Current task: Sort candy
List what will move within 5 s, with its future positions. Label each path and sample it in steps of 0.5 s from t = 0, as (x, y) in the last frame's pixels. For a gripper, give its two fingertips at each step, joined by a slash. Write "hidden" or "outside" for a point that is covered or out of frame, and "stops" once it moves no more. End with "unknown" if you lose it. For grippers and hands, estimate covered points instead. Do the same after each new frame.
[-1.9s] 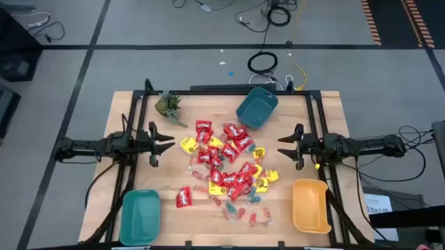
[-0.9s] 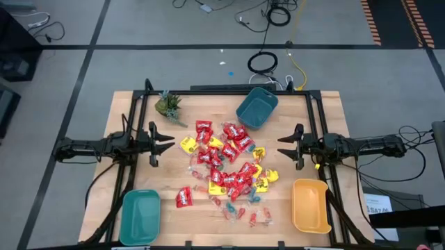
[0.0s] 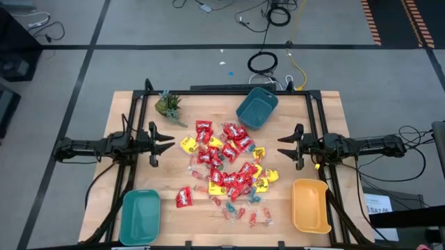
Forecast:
robot's left gripper: (175, 138)/(175, 144) (175, 138)/(175, 144) (175, 138)/(175, 144) (175, 138)/(175, 144) (175, 138)/(175, 144) (175, 138)/(175, 144) (175, 138)/(175, 144) (174, 138)/(175, 143) (166, 127)/(167, 132) (165, 142)/(168, 144) (167, 165)/(169, 166)

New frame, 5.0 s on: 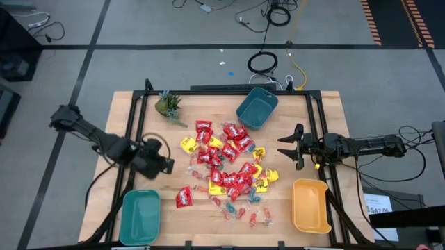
robot's left gripper: (167, 165)/(169, 166) (166, 182)/(166, 182) (168, 184)/(169, 184) (166, 182)/(171, 183) (170, 187)/(175, 188) (172, 202)/(177, 203) (165, 209)/(171, 210) (159, 210)/(165, 211) (165, 218)/(171, 219) (165, 217)/(171, 218) (160, 211)/(166, 212)

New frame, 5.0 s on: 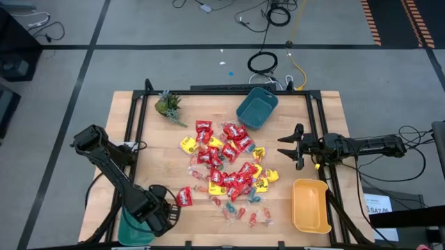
teal green plastic bin: (138, 217) (138, 217) (139, 217) (138, 217) (139, 206) (164, 151) (191, 99) (202, 92) (200, 115) (202, 122) (199, 115)
robot's left gripper: (160, 211)/(166, 212) (158, 210)/(163, 211) (160, 214)/(166, 215) (159, 218)/(159, 219) (162, 210)/(162, 211) (183, 153)/(183, 154) (211, 91)/(211, 91) (216, 94)/(217, 94) (215, 116)/(215, 116) (217, 137)/(217, 137) (215, 110)/(215, 110)

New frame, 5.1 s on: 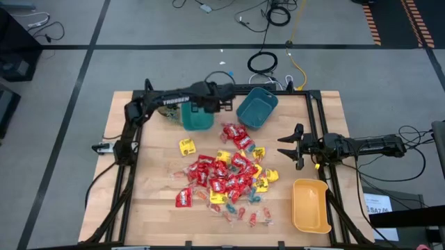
teal green plastic bin: (197, 110) (194, 109) (200, 113) (205, 113) stops
robot's left gripper: (213, 108)/(213, 108) (209, 109)/(210, 109) (214, 115)/(215, 115) (220, 114)/(223, 114) (219, 115)/(221, 115) (219, 111)/(221, 111) (219, 107)/(222, 107) (228, 126)/(231, 128) (229, 158)/(231, 161) (241, 184)/(241, 186) (216, 168)/(216, 171)
robot's right gripper: (277, 149)/(277, 140) (277, 149)/(277, 140) (277, 149)/(277, 140) (277, 149)/(277, 140) (277, 149)/(277, 140) (277, 149)/(277, 140) (277, 149)/(277, 140) (277, 149)/(277, 140) (277, 149)/(277, 141) (278, 142)/(279, 133) (269, 123)/(276, 119)

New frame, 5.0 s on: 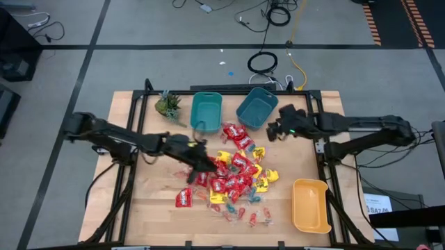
dark blue plastic bin: (257, 108) (257, 108) (256, 108) (255, 101) (251, 93) (240, 102) (241, 118) (242, 108) (242, 112) stops
robot's left gripper: (216, 168)/(216, 171) (192, 160)/(190, 163) (188, 162)/(187, 165) stops
robot's right gripper: (269, 123)/(276, 119) (266, 116)/(274, 117) (263, 117)/(271, 119) (266, 118)/(266, 118) (262, 97)/(262, 97) (249, 108)/(249, 108) (255, 115)/(255, 115) (255, 114)/(255, 114) (254, 116)/(255, 116) (255, 114)/(258, 114) (276, 118)/(283, 117)

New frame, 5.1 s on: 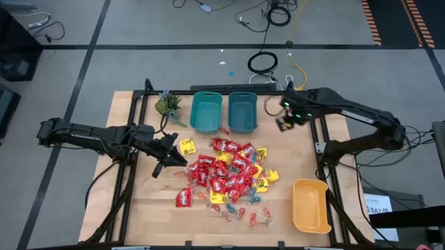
orange plastic bin: (311, 206) (311, 206) (311, 206) (311, 206) (311, 206) (309, 204) (307, 202) (304, 199) (287, 169) (287, 148) (286, 127)
robot's left gripper: (188, 163)/(187, 165) (188, 163)/(187, 165) (188, 163)/(187, 165) (188, 162)/(187, 164) (188, 161)/(187, 164) (188, 161)/(187, 163) (188, 161)/(187, 163) (188, 161)/(187, 163) (190, 154)/(190, 157) (191, 151)/(190, 154) (189, 133)/(190, 135)
robot's right gripper: (288, 126)/(296, 123) (306, 144)/(309, 136) (311, 162)/(313, 153) (310, 175)/(312, 166) (305, 182)/(306, 172) (303, 186)/(304, 176) (308, 186)/(308, 186) (306, 171)/(306, 171) (292, 142)/(292, 142) (284, 112)/(284, 112) (288, 99)/(288, 99)

